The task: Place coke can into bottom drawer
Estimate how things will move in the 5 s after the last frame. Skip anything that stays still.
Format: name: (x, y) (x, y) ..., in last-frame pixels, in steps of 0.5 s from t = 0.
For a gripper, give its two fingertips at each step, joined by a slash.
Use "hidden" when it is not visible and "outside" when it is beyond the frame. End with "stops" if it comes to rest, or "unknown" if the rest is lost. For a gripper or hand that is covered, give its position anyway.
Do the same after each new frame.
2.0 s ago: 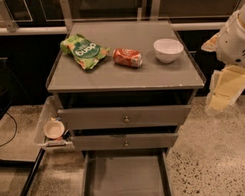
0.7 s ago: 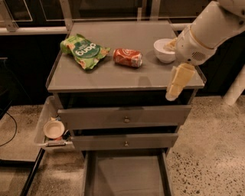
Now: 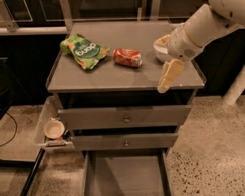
white gripper with yellow fingers: (160, 91)/(155, 42) (160, 90)/(155, 42) (155, 85)/(154, 38) (147, 77)/(151, 34) (138, 70)/(144, 33) (132, 68)/(139, 34) (127, 69)/(133, 38) (126, 69)/(132, 40) (124, 66)/(128, 44) (123, 63)/(125, 48) (123, 61)/(125, 49)

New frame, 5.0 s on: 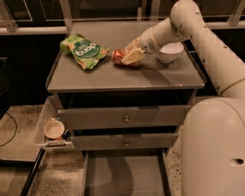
red coke can: (127, 58) (128, 57) (130, 59) (134, 62) (140, 65) (147, 69) (155, 77) (159, 86) (156, 99) (148, 115) (142, 132)
white gripper with yellow fingers: (123, 61)/(125, 49) (123, 60)/(126, 48) (125, 62)/(128, 49) (129, 65)/(132, 51) (136, 69)/(139, 54) (142, 73)/(145, 57) (150, 82)/(152, 65) (154, 91)/(156, 73) (151, 105)/(152, 87) (143, 121)/(144, 103) (137, 139)/(137, 121)

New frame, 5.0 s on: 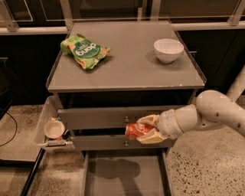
red coke can: (142, 132) (142, 136) (137, 144) (132, 159) (131, 166) (132, 169) (131, 168) (133, 165) (133, 163) (133, 165) (134, 167)
white gripper with yellow fingers: (137, 139)/(137, 121) (138, 142)/(138, 125) (134, 149)/(134, 133) (129, 165)/(129, 150) (129, 172)/(128, 158) (130, 175)/(130, 160) (129, 175)/(130, 160) (130, 171)/(132, 157) (130, 170)/(132, 157) (131, 171)/(132, 158) (132, 173)/(133, 160)

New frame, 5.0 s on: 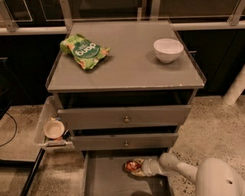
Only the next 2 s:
red coke can: (134, 167) (133, 169) (133, 171) (134, 172) (135, 173)
white gripper with yellow fingers: (132, 173)/(133, 160) (131, 175)/(133, 161) (131, 178)/(132, 162) (136, 187)/(138, 156) (144, 189)/(145, 154)

